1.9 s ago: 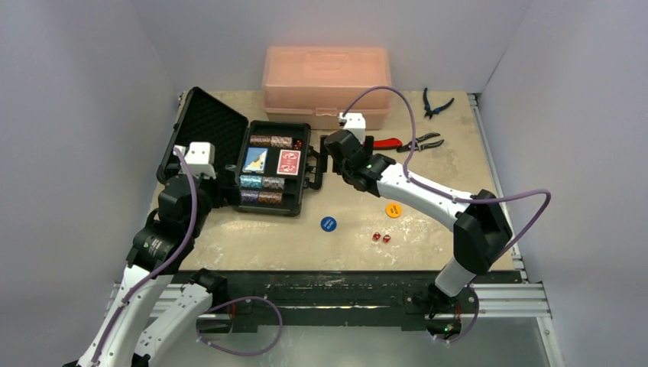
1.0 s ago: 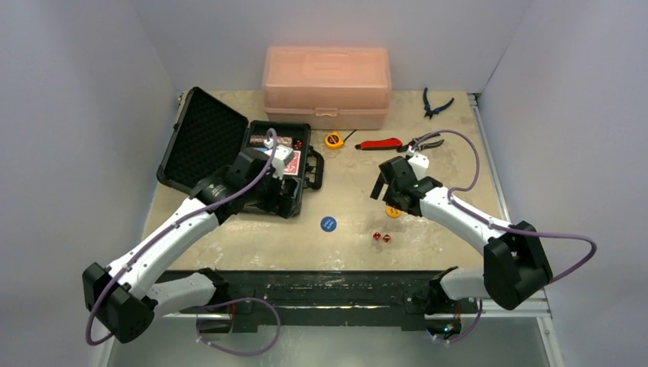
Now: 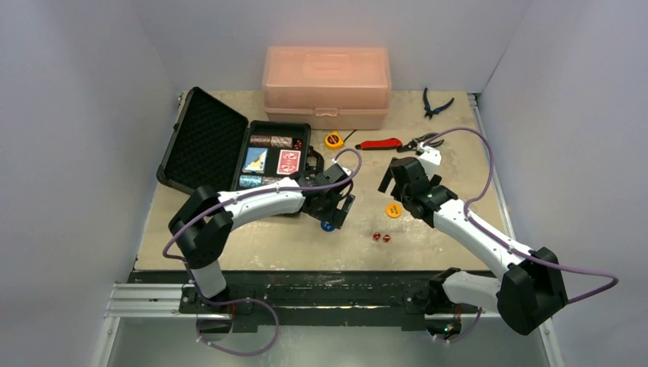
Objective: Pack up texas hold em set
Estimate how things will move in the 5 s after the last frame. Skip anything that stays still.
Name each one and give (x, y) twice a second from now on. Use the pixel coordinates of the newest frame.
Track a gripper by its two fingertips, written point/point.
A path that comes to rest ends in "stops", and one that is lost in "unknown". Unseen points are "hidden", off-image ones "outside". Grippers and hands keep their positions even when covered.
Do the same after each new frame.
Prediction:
robot's left gripper: (315, 214)/(338, 225) (318, 218)/(340, 227) (322, 221)/(340, 229) (324, 222)/(340, 228) (326, 223)/(340, 228) (328, 223)/(339, 228) (328, 223)/(339, 228) (328, 223)/(339, 228) (326, 223)/(338, 228) (324, 222)/(335, 227) (320, 219)/(332, 224)

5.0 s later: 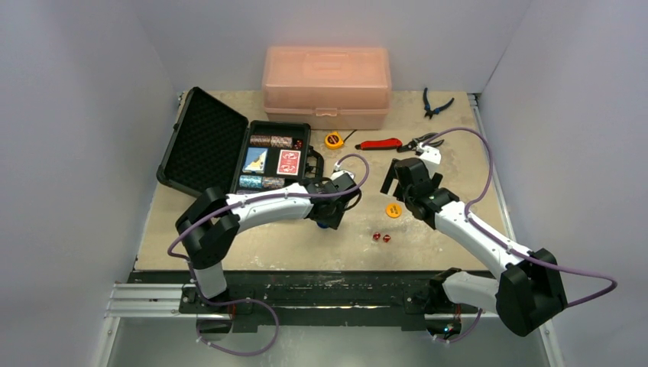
blue round poker button: (323, 222) hidden hidden hidden hidden hidden hidden (261, 172) (258, 166) (257, 160) (256, 159)
robot's left gripper: (320, 218)/(332, 223) (318, 214)/(330, 220) (316, 209)/(327, 215) (307, 200)/(319, 205) (296, 190)/(309, 194) (283, 182)/(296, 185) (269, 174)/(281, 176) (259, 170)/(272, 171) (255, 162)/(268, 163) (252, 158)/(265, 158) (250, 159)/(262, 158)

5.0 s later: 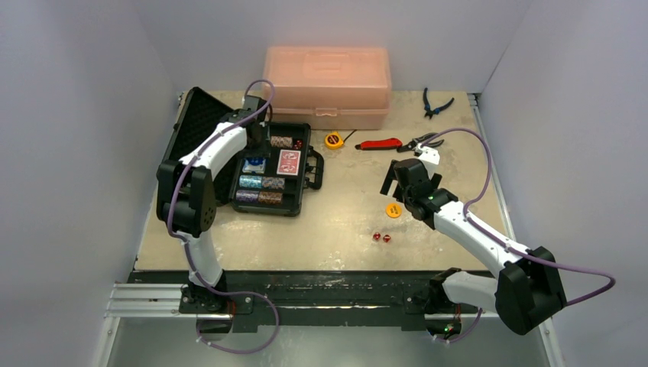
robot's left gripper: (250, 159)/(262, 158) (250, 159)/(263, 158) (243, 160)/(266, 159) (231, 153)/(260, 149) (224, 153)/(255, 148) (227, 162)/(258, 162) stops
robot's right gripper: (389, 184)/(416, 193) (389, 184)/(416, 193) (388, 185)/(415, 194) (385, 184)/(413, 192) (385, 185)/(413, 193) (386, 188)/(413, 198) (381, 200)/(408, 209) (377, 206)/(404, 213) stops

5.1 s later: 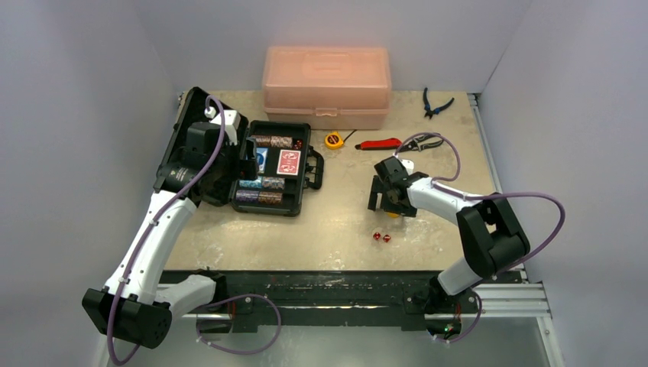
orange round poker button: (394, 210) (394, 210) (394, 210) (393, 210) (392, 210) (391, 210) (389, 210) (386, 208) (382, 199) (378, 188) (364, 177)
robot's right gripper: (376, 208)/(403, 214) (376, 208)/(400, 213) (381, 206)/(403, 212) (383, 207)/(401, 211) (385, 208)/(400, 211) (384, 208)/(397, 211) (381, 208)/(394, 211) (380, 208)/(393, 211) (376, 195)/(389, 197) (373, 186)/(386, 188) (360, 174)/(373, 175)

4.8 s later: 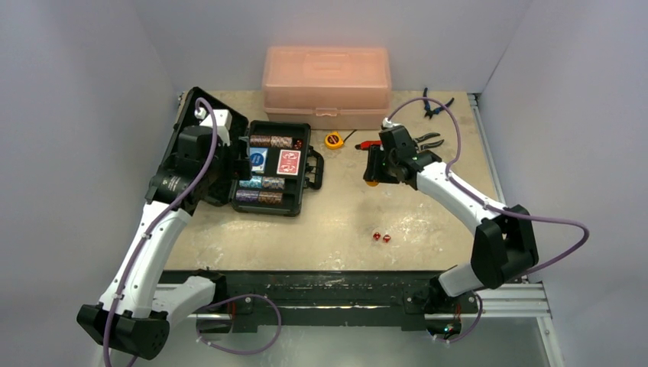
orange round poker button: (372, 179) (347, 170) (324, 165) (307, 163) (296, 161) (290, 160) stops
robot's right gripper: (365, 176)/(379, 177) (341, 168)/(354, 167) (319, 162)/(332, 160) (298, 158)/(311, 156) (289, 157)/(302, 155) (285, 157)/(297, 155) (284, 160)/(297, 159) (284, 160)/(296, 158) (283, 159)/(295, 157) (282, 158)/(295, 156) (276, 159)/(296, 156)

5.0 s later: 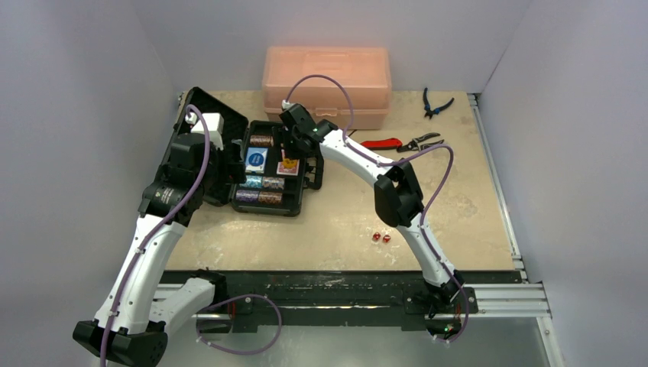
robot's right gripper: (276, 158)/(296, 156) (288, 155)/(309, 152) (329, 165)/(352, 163) (356, 178)/(384, 181) (366, 192)/(396, 198) (374, 203)/(402, 215) (376, 217)/(403, 229) (380, 226)/(401, 235) (386, 235)/(399, 241) stops

